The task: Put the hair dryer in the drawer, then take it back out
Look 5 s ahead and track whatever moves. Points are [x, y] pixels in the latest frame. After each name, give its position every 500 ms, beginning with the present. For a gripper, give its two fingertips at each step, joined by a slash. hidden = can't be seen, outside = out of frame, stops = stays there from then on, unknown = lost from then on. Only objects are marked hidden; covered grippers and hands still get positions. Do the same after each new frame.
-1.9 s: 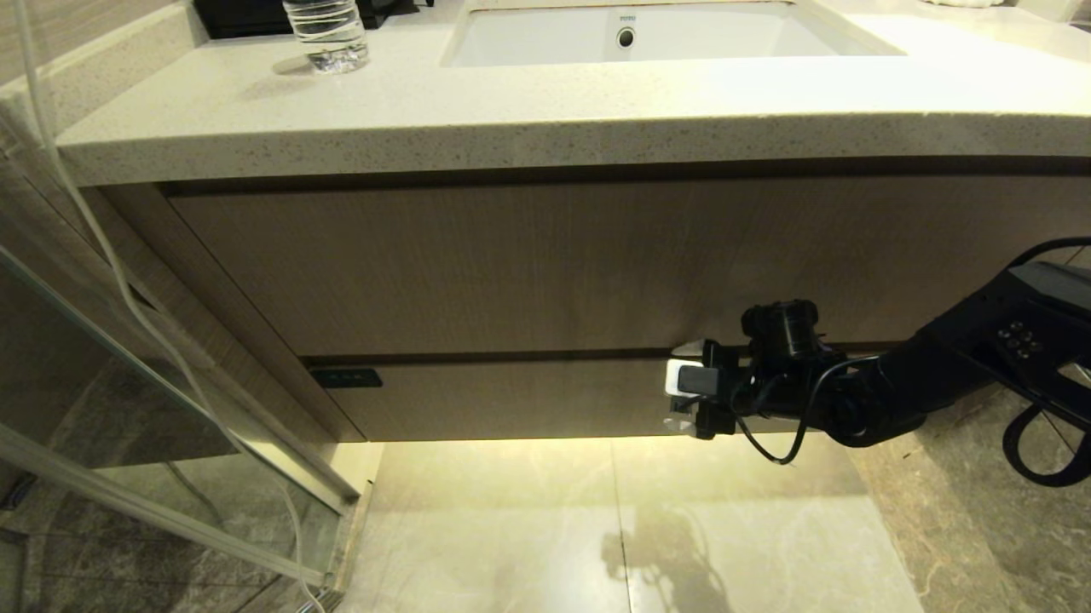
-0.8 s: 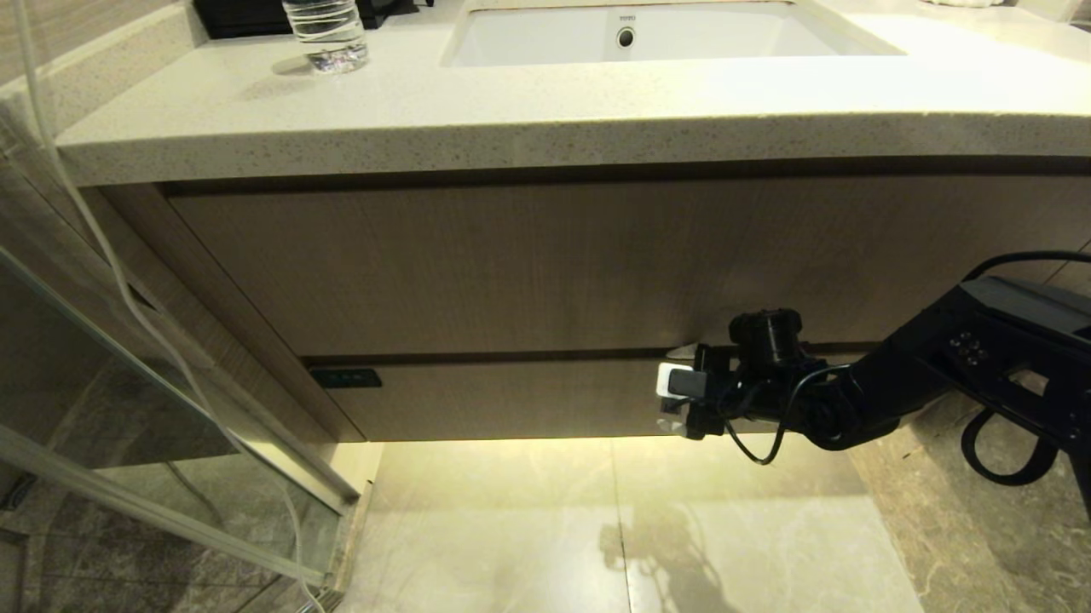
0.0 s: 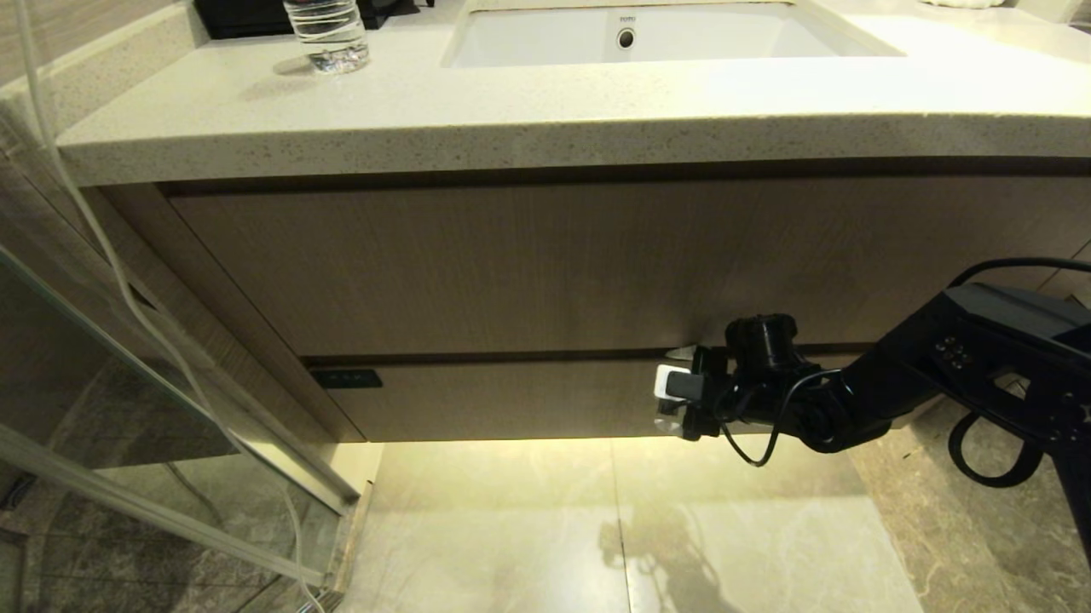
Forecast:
wooden vanity drawer: [622, 397] [625, 411] [632, 442] [630, 436] [627, 429] [628, 432] [632, 441] [636, 454] [640, 471] [645, 490] [647, 500]
white hair dryer: hidden hidden hidden hidden [789, 363] [791, 366] [797, 379] [808, 403] [821, 429] [835, 460] [845, 488]
robot's right gripper: [659, 431]/[665, 366] [668, 456]/[669, 390] [676, 466]/[675, 397] [696, 476]/[692, 401] [743, 520]/[729, 428] [736, 481]/[728, 405] [746, 440]/[746, 436] [788, 437]/[788, 435] [864, 435]/[865, 433] [969, 460]/[971, 459] [1005, 474]/[1007, 472]

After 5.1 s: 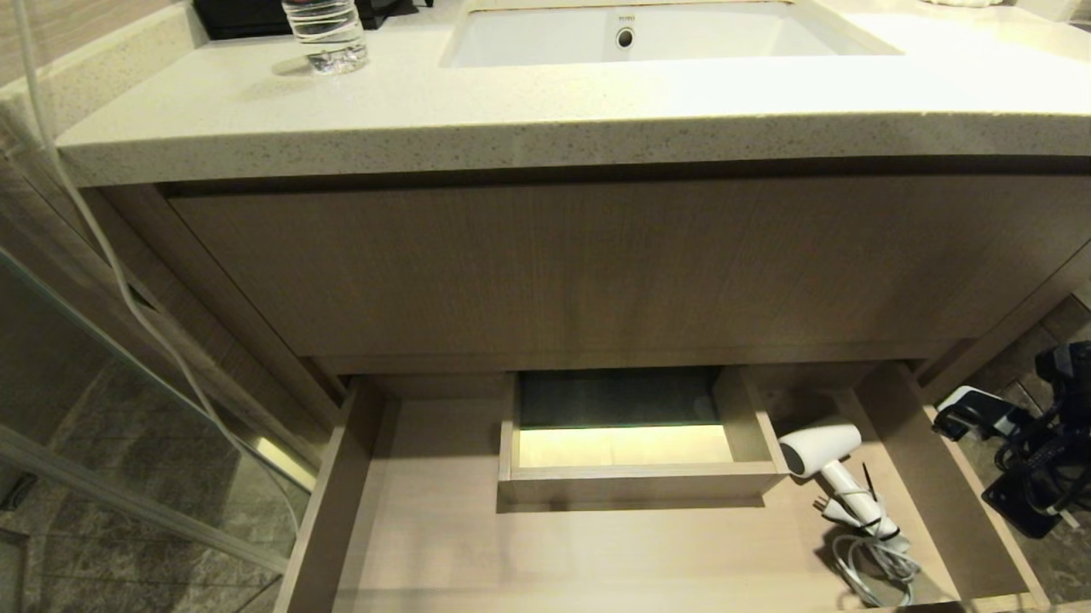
robot's right gripper: [1000, 469]/[1001, 468] [981, 475]/[983, 474] [938, 493]/[968, 462] [891, 484]/[938, 448] [867, 484]/[918, 448] [842, 473]/[894, 441] [843, 502]/[894, 468] [844, 509]/[895, 475] [839, 509]/[889, 477] [834, 508]/[884, 477] [821, 505]/[868, 474]

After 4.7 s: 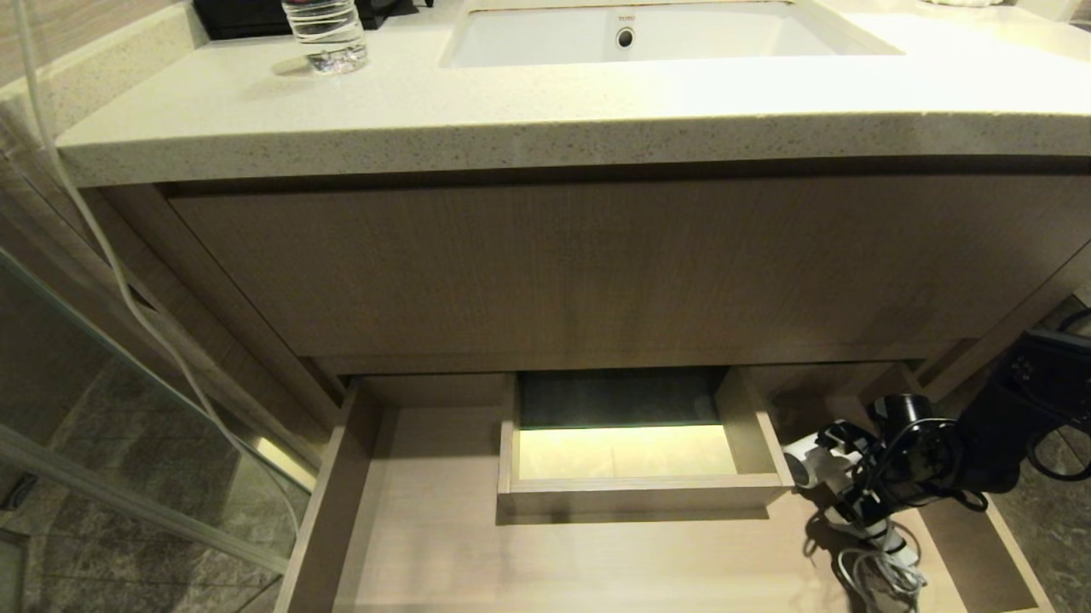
white hair dryer: [852, 501] [852, 501] [852, 501] [852, 502] [856, 501] [866, 494] [874, 491] [886, 485] [913, 473] [964, 449] [1033, 403]
robot's right gripper: [829, 506]/[878, 474] [818, 505]/[865, 474] [818, 510]/[864, 480] [825, 508]/[857, 488] [832, 496]/[851, 484] [843, 477]/[862, 465] [849, 471]/[868, 459] [858, 463]/[878, 450] [879, 453]/[901, 439] [923, 435]/[948, 417] [1003, 402]/[1039, 377]

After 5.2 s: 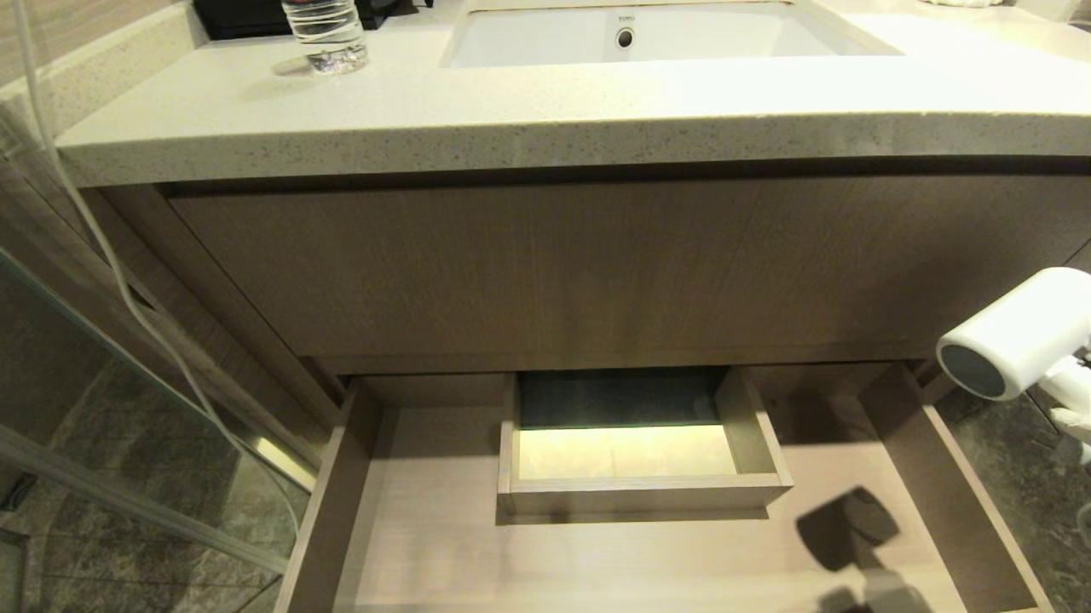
white hair dryer: [1062, 381] [1088, 306] hidden hidden hidden hidden [1074, 14] [1056, 9] [1031, 22] [1020, 32] [1019, 39]
robot's right gripper: [1052, 392]/outside outside outside outside outside outside outside outside outside outside outside

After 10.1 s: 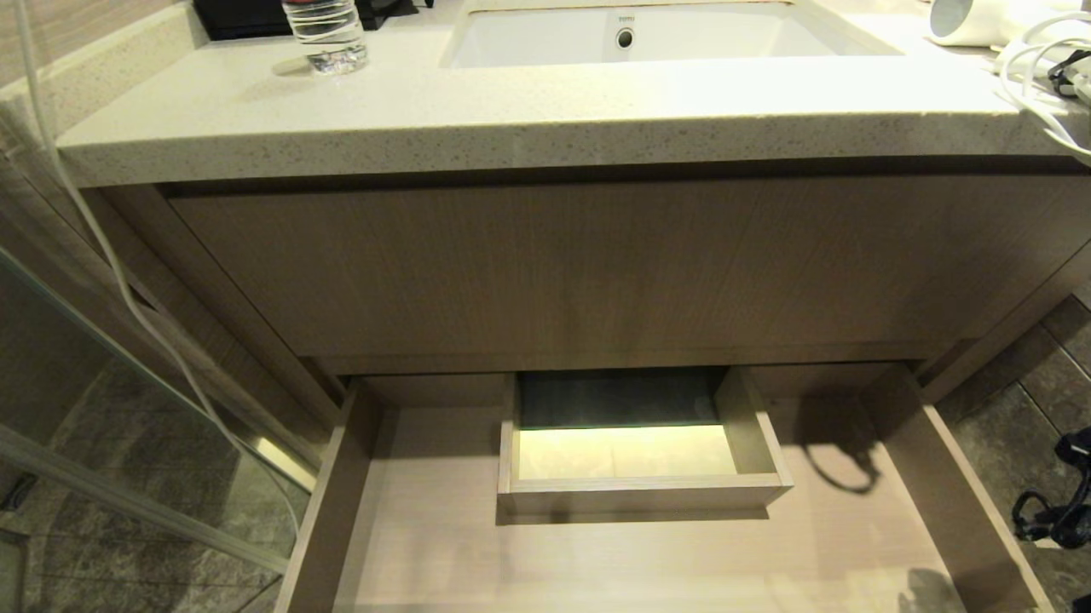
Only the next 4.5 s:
wooden vanity drawer: [648, 507] [648, 507] [648, 507] [647, 497] [639, 465] [629, 429] [625, 410] [623, 401] stops
robot's right gripper: outside outside outside outside [1044, 492]/[1046, 492] [999, 403]/[1001, 402] [1008, 409]/[1011, 408] [951, 386]/[952, 385] [907, 364]/[909, 363] [913, 368]/[915, 367]

